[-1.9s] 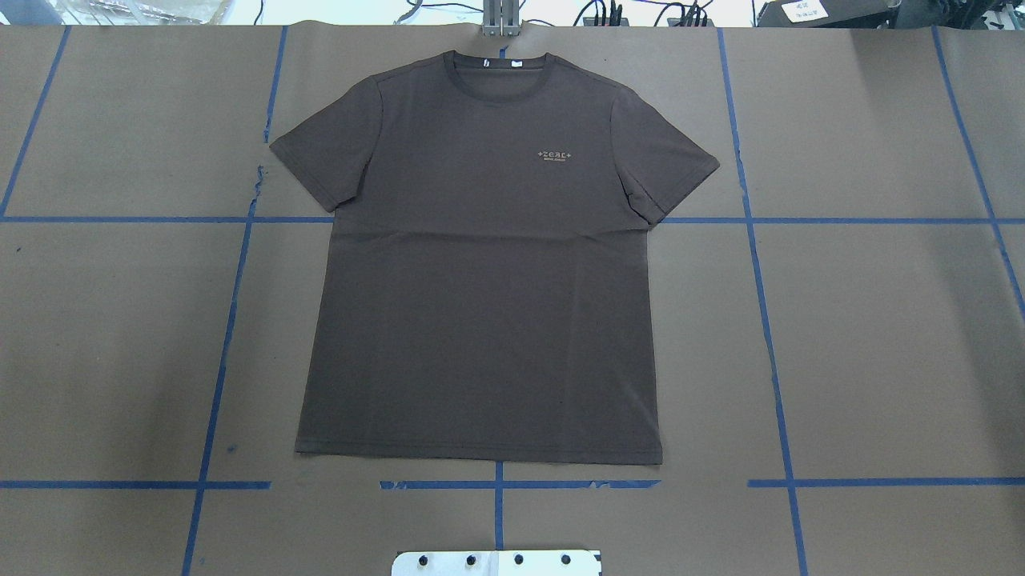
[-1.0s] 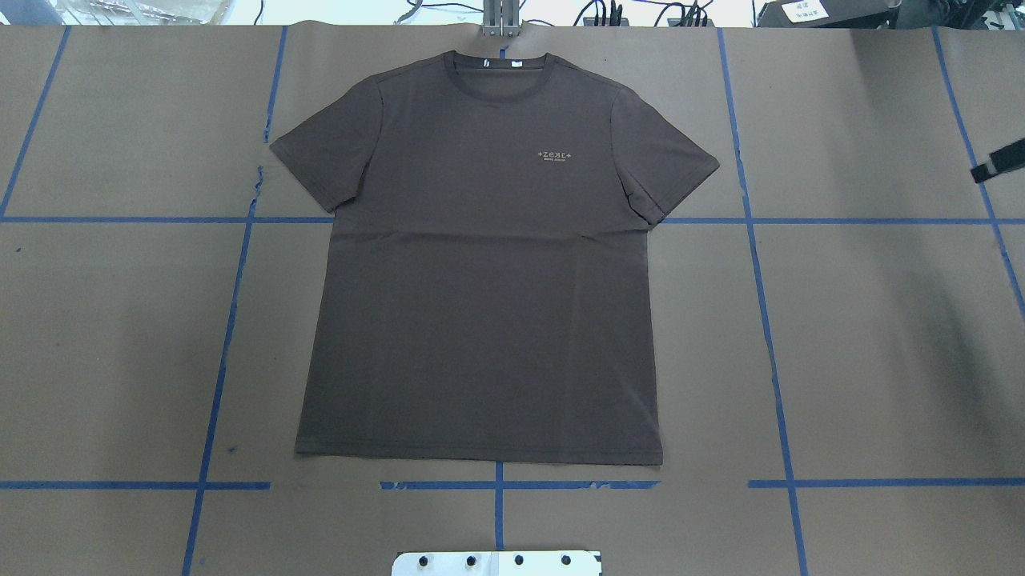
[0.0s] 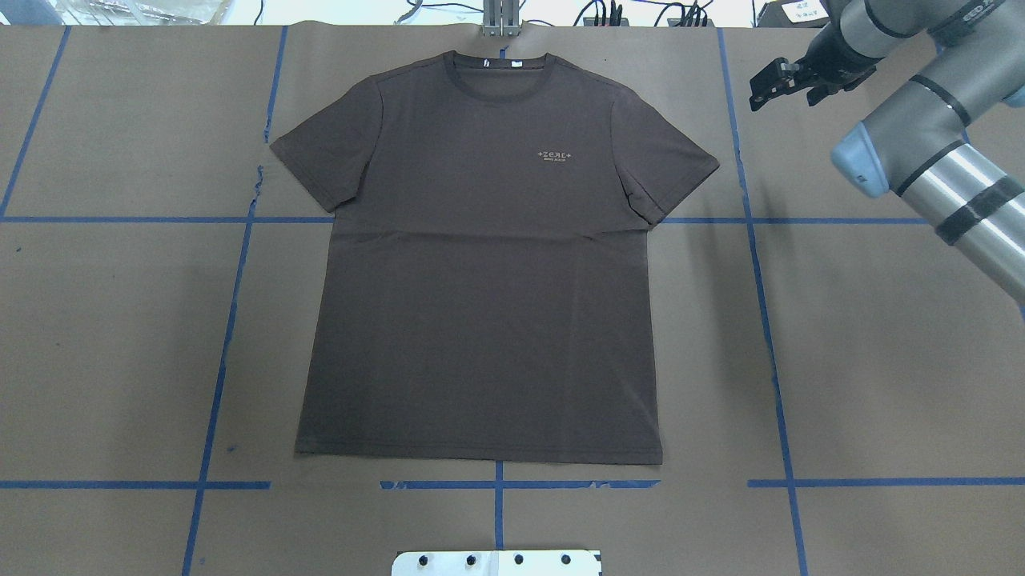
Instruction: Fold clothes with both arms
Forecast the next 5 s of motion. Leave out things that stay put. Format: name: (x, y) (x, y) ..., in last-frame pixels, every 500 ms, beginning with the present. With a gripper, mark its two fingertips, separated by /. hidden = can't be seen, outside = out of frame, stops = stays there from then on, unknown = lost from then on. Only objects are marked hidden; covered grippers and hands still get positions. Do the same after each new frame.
robot's left gripper: outside outside outside outside outside outside outside outside outside (1, 47)/(60, 61) (164, 101)/(222, 97)
robot's right gripper: (753, 108)/(805, 103) (706, 151)/(755, 147) (691, 162)/(737, 157) (689, 161)/(731, 157) (692, 164)/(724, 161) (698, 159)/(700, 159) (665, 136)/(666, 135) (586, 131)/(587, 130) (555, 143)/(566, 140) (556, 144)/(607, 141) (625, 161)/(683, 162)

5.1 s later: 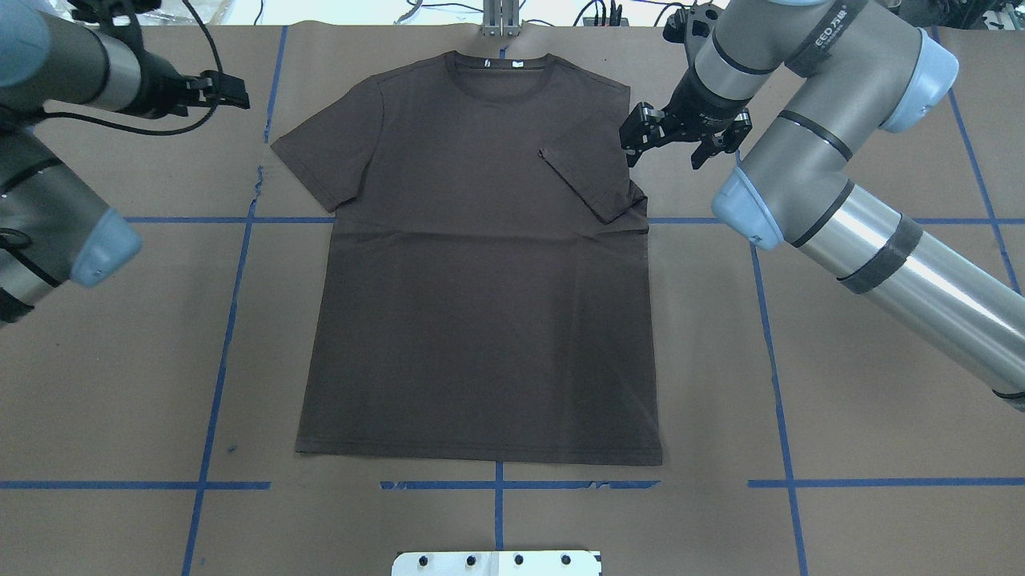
robot's left gripper: (186, 108)/(243, 102) (238, 130)/(290, 123) (255, 145)/(305, 139) (257, 148)/(305, 142) (262, 146)/(305, 141) (285, 139)/(295, 139) (307, 123)/(309, 122) (384, 98)/(386, 97) (431, 109)/(433, 109) (432, 114)/(459, 106) (383, 167)/(440, 153)
robot's right gripper: (630, 163)/(689, 164) (635, 166)/(694, 167) (636, 171)/(693, 166) (638, 170)/(694, 160) (636, 167)/(692, 158) (636, 166)/(692, 157) (636, 167)/(693, 157) (639, 168)/(695, 159) (645, 170)/(701, 160) (647, 171)/(703, 162) (643, 215)/(702, 213)

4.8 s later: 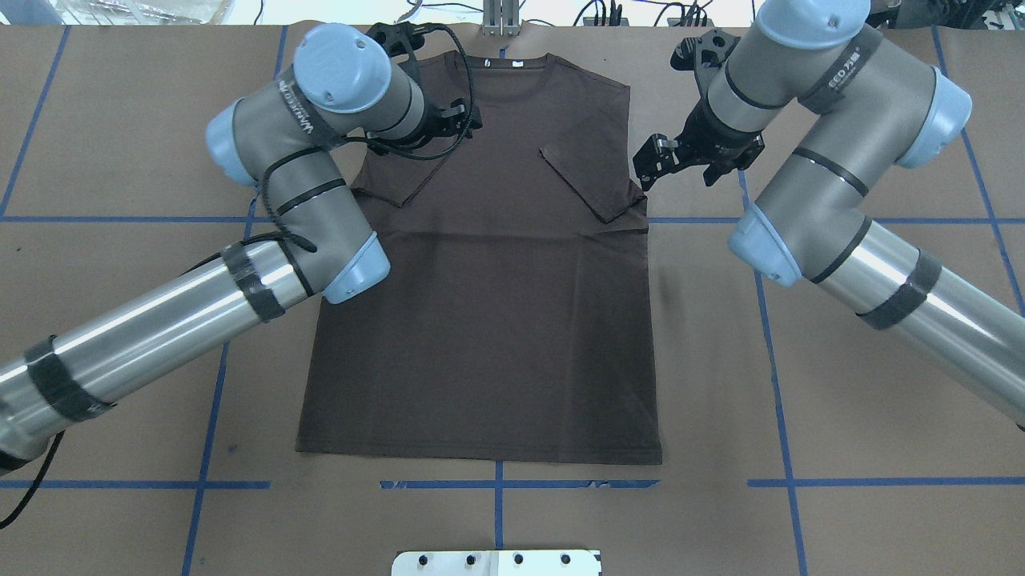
robot's left gripper: (413, 147)/(465, 133) (322, 198)/(384, 187) (299, 211)/(364, 200) (300, 210)/(366, 199) (300, 210)/(366, 199) (299, 210)/(365, 198) (297, 232)/(362, 218) (306, 377)/(368, 352) (272, 438)/(332, 410) (266, 451)/(324, 424) (288, 444)/(314, 431)
robot's right gripper: (646, 186)/(703, 181) (637, 300)/(696, 303) (624, 403)/(682, 413) (627, 427)/(685, 437) (633, 437)/(673, 443) (649, 442)/(650, 442) (649, 444)/(650, 445) (643, 444)/(645, 445) stops

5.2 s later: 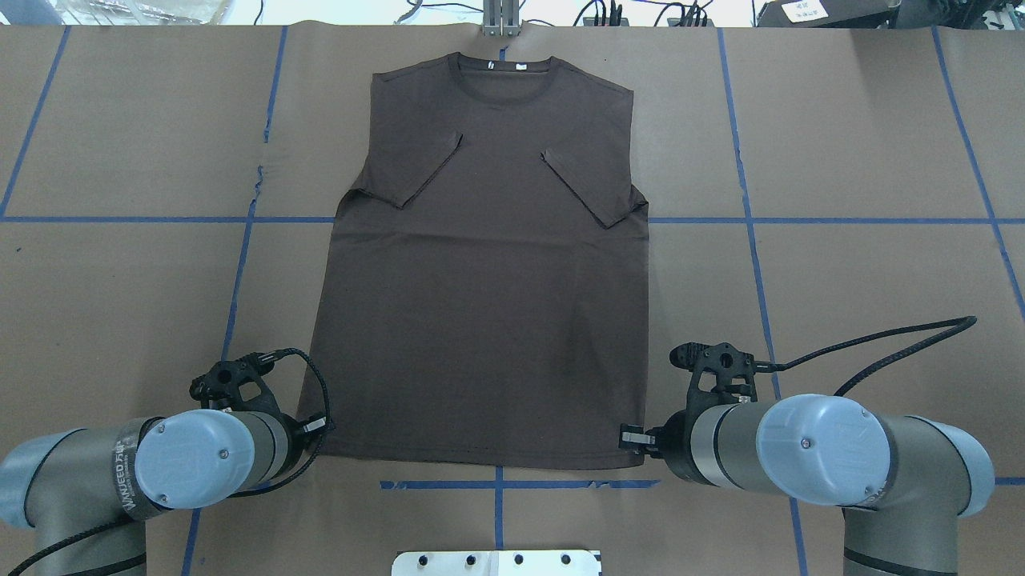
dark brown T-shirt: (485, 269) (485, 269) (489, 291) (486, 334) (484, 360) (484, 305) (482, 280) (482, 265) stops
robot's left gripper: (296, 442)/(311, 434) (307, 438)/(308, 437) (299, 466)/(300, 466) outside (284, 516)/(286, 516) (300, 362)/(301, 361) (291, 263)/(292, 263) (298, 200)/(299, 200) (300, 176)/(301, 176) (299, 176)/(300, 176) (296, 173)/(309, 169)
robot's right gripper: (638, 443)/(639, 443) (639, 443)/(640, 443) (655, 471)/(656, 471) (694, 521)/(696, 521) (662, 438)/(664, 438) (667, 304)/(668, 304) (652, 224)/(653, 224) (655, 184)/(657, 185) (619, 154)/(620, 155) (606, 147)/(607, 147) (613, 152)/(623, 156)

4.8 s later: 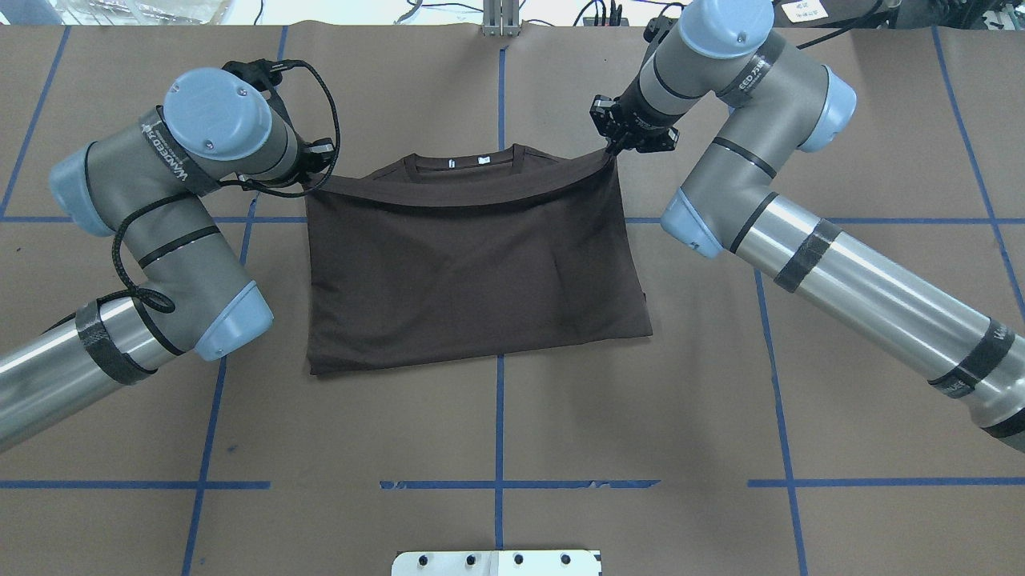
dark brown T-shirt: (476, 261) (476, 261) (476, 261) (476, 261) (476, 261) (476, 261) (475, 262) (492, 280) (535, 325) (549, 346) (563, 366)
robot's left gripper: (302, 175)/(304, 175) (277, 172)/(319, 158) (268, 168)/(330, 147) (265, 167)/(329, 144) (266, 167)/(330, 144) (266, 168)/(330, 145) (265, 168)/(329, 145) (266, 168)/(330, 145) (268, 169)/(333, 146) (286, 191)/(351, 169) (350, 331)/(410, 302)
robot's right gripper: (611, 149)/(614, 151) (606, 156)/(639, 170) (600, 237)/(653, 256) (597, 291)/(651, 305) (601, 293)/(654, 307) (610, 298)/(660, 311) (630, 308)/(636, 310) (641, 325)/(642, 325) (692, 440)/(693, 441) (708, 524)/(713, 524) (669, 448)/(720, 452)

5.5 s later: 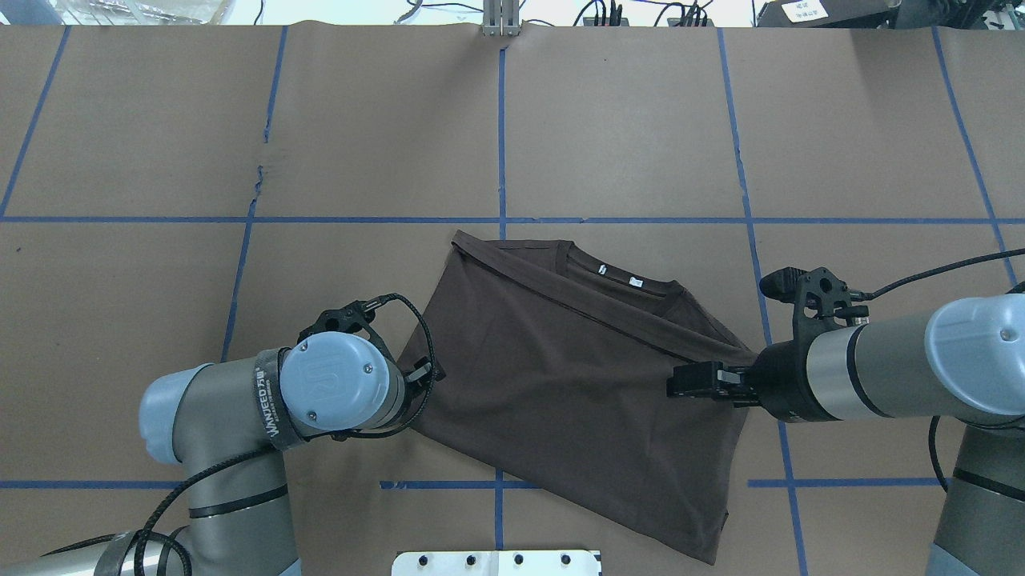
dark brown T-shirt: (577, 387) (577, 387) (577, 387) (577, 387) (552, 369) (519, 327) (496, 291) (490, 278) (484, 266) stops
robot's left gripper: (369, 416)/(423, 383) (364, 414)/(414, 383) (365, 410)/(403, 387) (384, 396)/(384, 395) (367, 344)/(367, 344) (365, 224)/(366, 223) (402, 121)/(403, 121) (402, 102)/(417, 97) (382, 105)/(434, 88) (332, 146)/(397, 127) (324, 164)/(390, 146)
robot's right gripper: (670, 389)/(731, 398) (667, 382)/(728, 392) (660, 380)/(721, 389) (660, 379)/(721, 389) (662, 377)/(722, 387) (666, 367)/(726, 378) (669, 357)/(729, 369) (657, 350)/(717, 362) (647, 339)/(708, 351) (600, 338)/(664, 343) (542, 355)/(606, 353)

